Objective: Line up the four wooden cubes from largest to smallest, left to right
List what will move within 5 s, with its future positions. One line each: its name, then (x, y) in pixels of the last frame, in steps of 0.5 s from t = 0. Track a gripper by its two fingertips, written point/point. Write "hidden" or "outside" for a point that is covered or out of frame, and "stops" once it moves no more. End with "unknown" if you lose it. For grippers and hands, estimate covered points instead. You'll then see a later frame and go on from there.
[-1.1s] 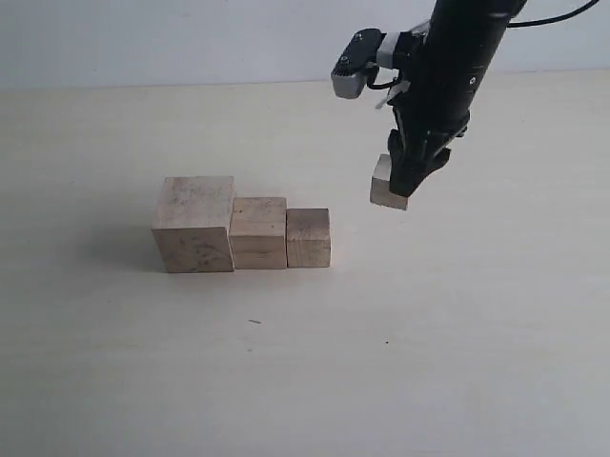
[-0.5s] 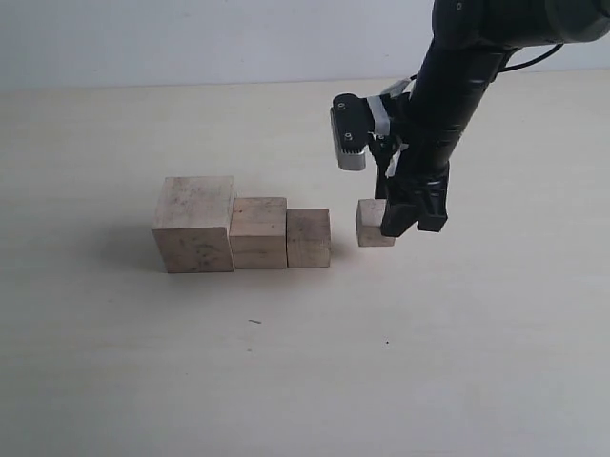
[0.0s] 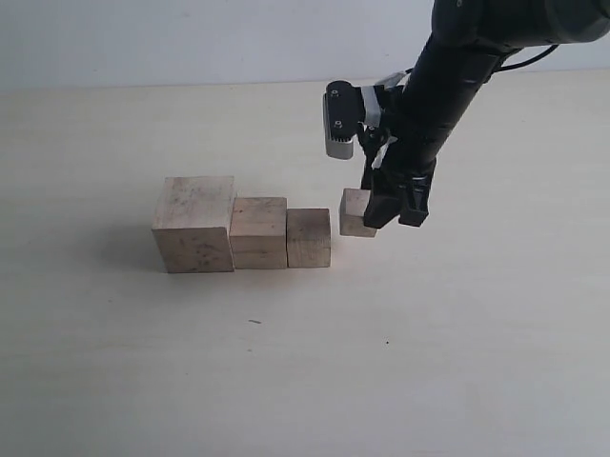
smallest wooden cube: (358, 212) (348, 234) (349, 237) (350, 241) (351, 243) (351, 243) (348, 244) (344, 243) stops
robot's right gripper: (371, 225)/(368, 195) (359, 245)/(356, 216) (359, 244)/(356, 215) (358, 245)/(357, 213) (366, 226)/(372, 183) (382, 231)/(393, 189) (374, 242)/(386, 203) (368, 237)/(381, 202) (367, 235)/(381, 200) (380, 146)/(405, 121) (415, 37)/(416, 37)

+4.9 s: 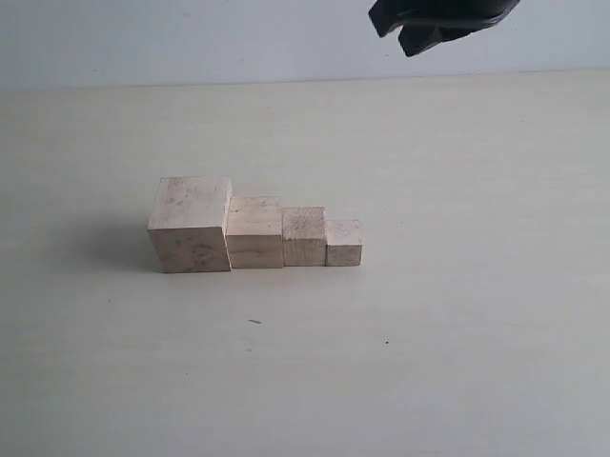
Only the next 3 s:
robot's right gripper: (405, 46)/(406, 46) (521, 20)/(521, 20) outside outside outside outside outside

